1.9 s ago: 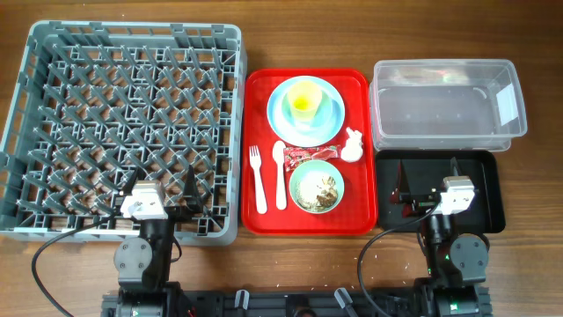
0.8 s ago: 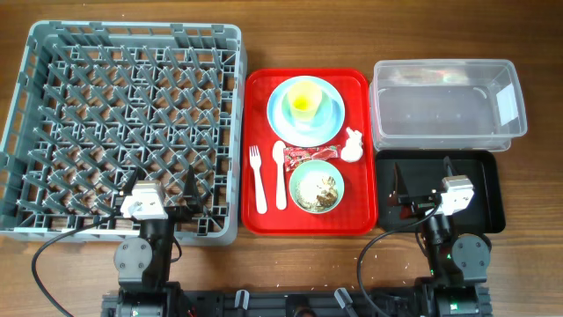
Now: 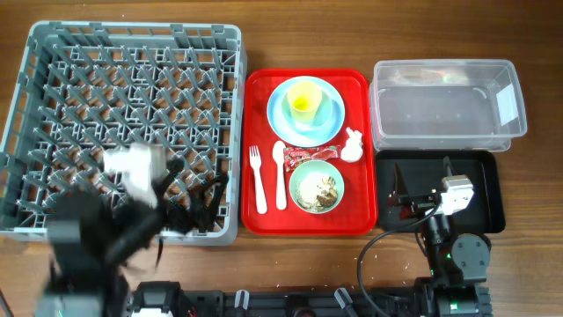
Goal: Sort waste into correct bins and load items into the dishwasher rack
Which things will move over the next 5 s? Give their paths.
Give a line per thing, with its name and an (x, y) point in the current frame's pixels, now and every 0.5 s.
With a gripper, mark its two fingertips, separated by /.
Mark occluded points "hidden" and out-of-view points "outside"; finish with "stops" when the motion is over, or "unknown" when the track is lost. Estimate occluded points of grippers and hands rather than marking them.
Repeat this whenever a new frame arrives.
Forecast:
white plastic spoon: (280, 173) (280, 173) (280, 173) (280, 173) (280, 173) (280, 173) hidden (221, 137) hidden (229, 141) (229, 141)
robot's left gripper: (181, 158)/(224, 172) (250, 169)/(250, 169) (263, 178)/(271, 177) (277, 172)/(281, 171) (280, 168)/(285, 168) (275, 172)/(283, 171) (259, 135)/(260, 135) (222, 122)/(222, 122) (215, 129)/(229, 131) (217, 120)/(229, 118) (216, 104)/(220, 104)

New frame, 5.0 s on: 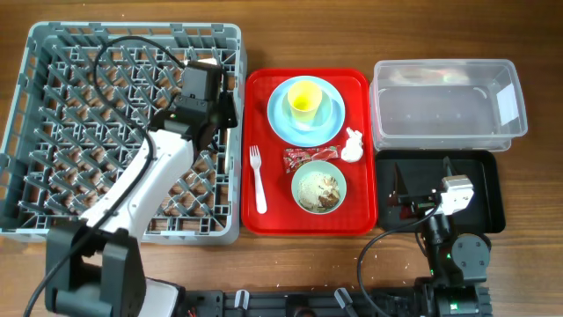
white plastic fork: (258, 180) (258, 180) (258, 180) (258, 180) hidden hidden hidden hidden hidden (220, 140) hidden
robot's left gripper: (216, 104)/(220, 104) (222, 114)/(227, 114) (224, 105)/(224, 105) (232, 121)/(236, 120) (255, 181)/(263, 179) (257, 178)/(260, 177) (274, 170)/(274, 170) (212, 119)/(212, 119) (205, 124)/(221, 123) (281, 146)/(296, 148) (322, 61)/(330, 62)

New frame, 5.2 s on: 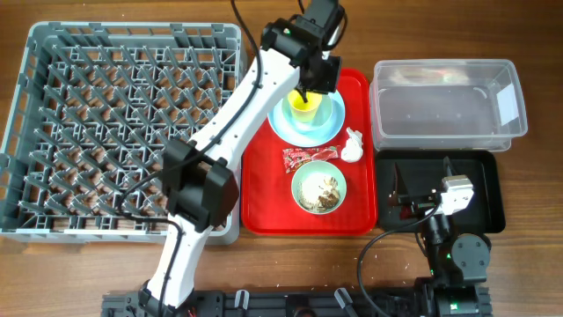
yellow cup: (304, 100) (301, 101) (262, 52) (241, 67) (219, 88) (214, 96) (214, 96) (213, 96) (212, 95) (210, 92) (209, 90)
robot's left gripper: (318, 81)/(327, 83) (312, 103)/(319, 104) (285, 49)/(286, 49) (237, 54)/(237, 54) (209, 81)/(216, 74) (165, 68)/(195, 45) (226, 99)/(226, 99) (215, 91)/(215, 91) (206, 84)/(206, 84) (212, 79)/(214, 78) (309, 108)/(329, 111)

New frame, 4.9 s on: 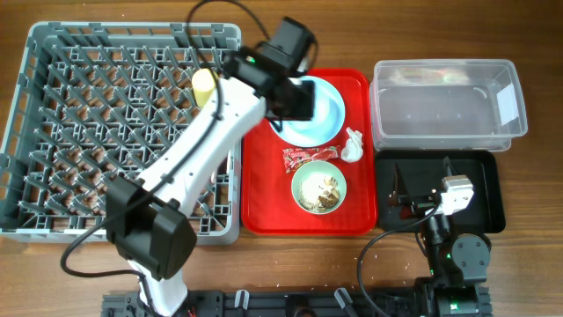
light blue bowl: (304, 106) hidden (304, 106) (297, 107) (219, 118) (208, 129) (217, 123) hidden hidden (193, 156) hidden
robot's left gripper: (293, 109)/(311, 110) (322, 110)/(339, 113) (320, 120)/(332, 123) (311, 118)/(311, 118) (233, 118)/(233, 118) (198, 124)/(198, 124) (210, 120)/(211, 119) (173, 116)/(186, 98) (238, 147)/(241, 147) (191, 135)/(197, 133) (215, 157)/(231, 153)

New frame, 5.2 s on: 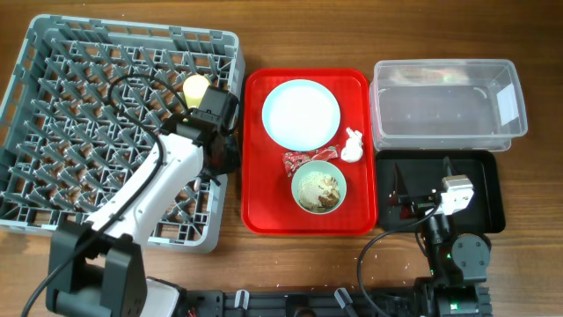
light blue plate: (301, 115) (301, 115) (301, 115) (301, 115) (301, 115) (304, 114) (301, 111) (203, 54) (157, 34) (162, 46) (158, 54)
crumpled white napkin: (352, 146) (352, 146) (352, 146) (352, 146) (352, 146) (352, 146) (357, 153) stops
red snack wrapper: (310, 160) (310, 160) (310, 160) (310, 160) (310, 160) (310, 160) (300, 165) (295, 167) stops
robot's left gripper: (215, 166)/(224, 164) (222, 153)/(229, 151) (225, 155)/(247, 153) (270, 127)/(315, 131) (278, 132)/(319, 136) (259, 126)/(295, 126) (281, 126)/(281, 126) (126, 11)/(126, 11) (114, 29)/(114, 29) (141, 31)/(141, 31) (142, 46)/(175, 55)

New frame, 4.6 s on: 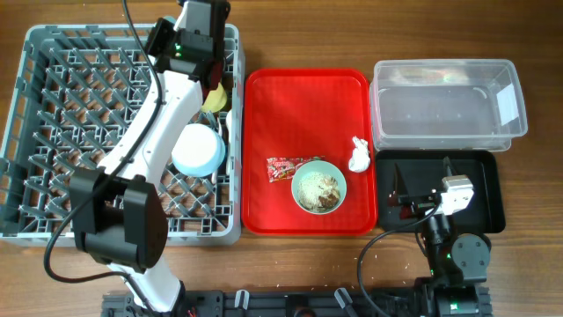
light blue plate: (165, 51) (157, 55) stops
robot's left gripper: (151, 35)/(152, 35) (145, 45)/(188, 53) (196, 41)/(246, 47) stops
robot's right gripper: (396, 163)/(443, 158) (396, 163)/(443, 158) (396, 163)/(443, 158) (387, 150)/(425, 153) (318, 175)/(347, 173) (354, 148)/(362, 150) (351, 159)/(365, 161) (364, 111)/(364, 111) (423, 102)/(430, 104) (335, 105)/(374, 94) (265, 179)/(282, 154)

